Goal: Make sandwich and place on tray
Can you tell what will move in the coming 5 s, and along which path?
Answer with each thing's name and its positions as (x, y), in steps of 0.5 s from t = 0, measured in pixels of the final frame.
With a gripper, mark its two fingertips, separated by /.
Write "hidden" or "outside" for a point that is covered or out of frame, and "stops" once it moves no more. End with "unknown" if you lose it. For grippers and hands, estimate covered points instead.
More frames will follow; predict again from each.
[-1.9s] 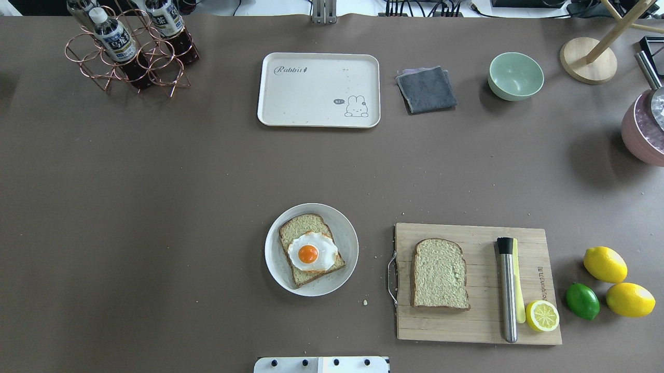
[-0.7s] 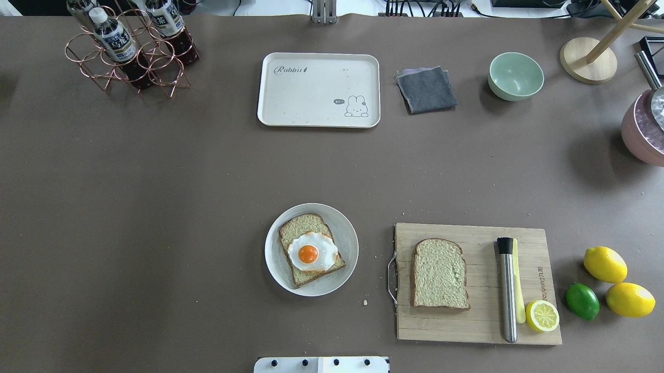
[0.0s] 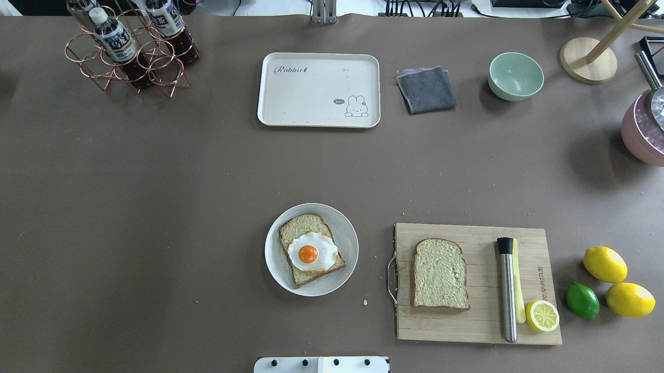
plain bread slice: (440, 275) (440, 275) (440, 275) (440, 275) (440, 275) (440, 275) (440, 275) (440, 275) (440, 275) (437, 273) (418, 265)
robot's right gripper: outside outside outside (638, 169)/outside (536, 185)/(574, 187) (458, 229)/(496, 235) (442, 261)/(477, 265) (439, 270)/(472, 274) (445, 271)/(462, 273) (448, 265)/(450, 266) (417, 253)/(419, 253)

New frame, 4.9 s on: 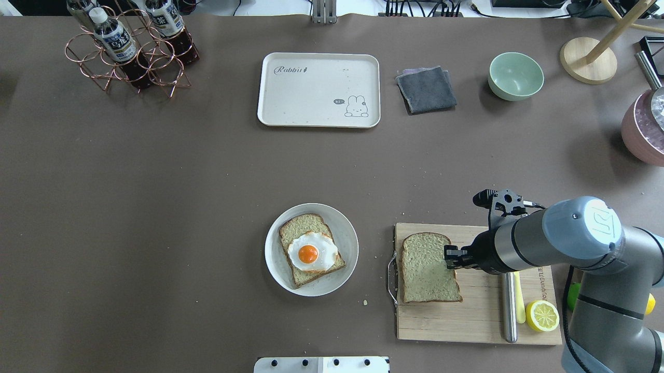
plain bread slice: (430, 268) (381, 255) (335, 248) (307, 249) stops
robot's left gripper: outside outside outside outside outside outside outside (21, 186)/(63, 182) (137, 204)/(180, 198) (218, 231)/(255, 227) (243, 254)/(268, 252)
robot's right gripper: (428, 256)/(431, 256) (367, 245)/(369, 245) (324, 243)/(326, 243) (325, 244)/(327, 244) (326, 244)/(328, 244) (320, 242)/(333, 242) (328, 210)/(361, 214) (375, 165)/(409, 175) (451, 148)/(481, 156) (508, 148)/(537, 154) (534, 153)/(563, 157)

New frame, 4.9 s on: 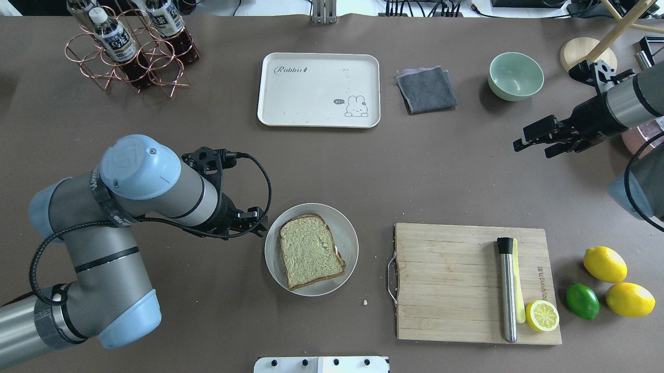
plain bread slice: (310, 252) (310, 252) (310, 252) (316, 231) (320, 204) (319, 154) (317, 104) (316, 79) stops
round white plate: (311, 250) (311, 250) (311, 250) (316, 227) (319, 200) (318, 152) (316, 105) (315, 81) stops
bread slice with fried egg: (311, 251) (311, 251) (311, 251) (317, 230) (321, 203) (320, 156) (318, 108) (317, 84) stops
robot's left gripper: (239, 251)/(266, 249) (253, 259)/(275, 257) (265, 261)/(274, 260) (272, 243)/(273, 243) (281, 163)/(282, 163) (279, 95)/(280, 94) (275, 90)/(282, 87) (215, 103)/(246, 93) (82, 81)/(122, 82) outside outside
robot's right gripper: (530, 151)/(559, 156) (536, 154)/(565, 158) (535, 155)/(564, 159) (535, 155)/(563, 159) (535, 151)/(564, 155) (539, 153)/(568, 157) (538, 154)/(567, 158) (533, 146)/(563, 150) (581, 122)/(615, 120) (642, 122)/outside outside

